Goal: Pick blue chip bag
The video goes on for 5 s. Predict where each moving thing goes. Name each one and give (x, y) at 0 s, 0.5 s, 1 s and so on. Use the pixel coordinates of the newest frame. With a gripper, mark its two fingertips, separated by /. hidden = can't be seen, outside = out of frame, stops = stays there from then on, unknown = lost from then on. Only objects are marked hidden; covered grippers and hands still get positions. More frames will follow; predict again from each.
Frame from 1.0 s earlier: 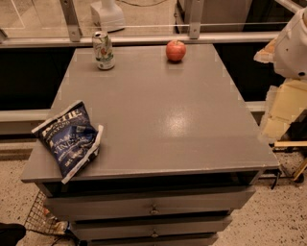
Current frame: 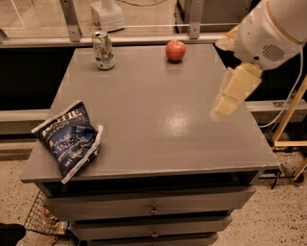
robot gripper with yellow fingers: (216, 117)/(218, 44) (162, 111)/(174, 44) (110, 111)/(133, 51) (105, 114)/(130, 52) (91, 123)/(117, 62) (71, 137)/(98, 76) (52, 150)/(79, 90) (46, 162)/(71, 107) (49, 168)/(69, 123) (51, 160)/(62, 136) (51, 158)/(58, 143)

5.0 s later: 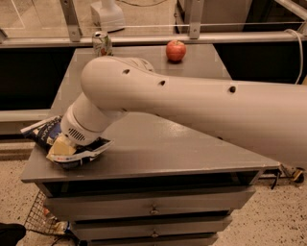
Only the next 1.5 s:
blue chip bag: (66, 141) (66, 140) (77, 125) (88, 109)
robot gripper with yellow fingers: (51, 158)/(58, 143) (51, 157)/(58, 142) (65, 139)/(71, 125) (78, 121)/(83, 109)

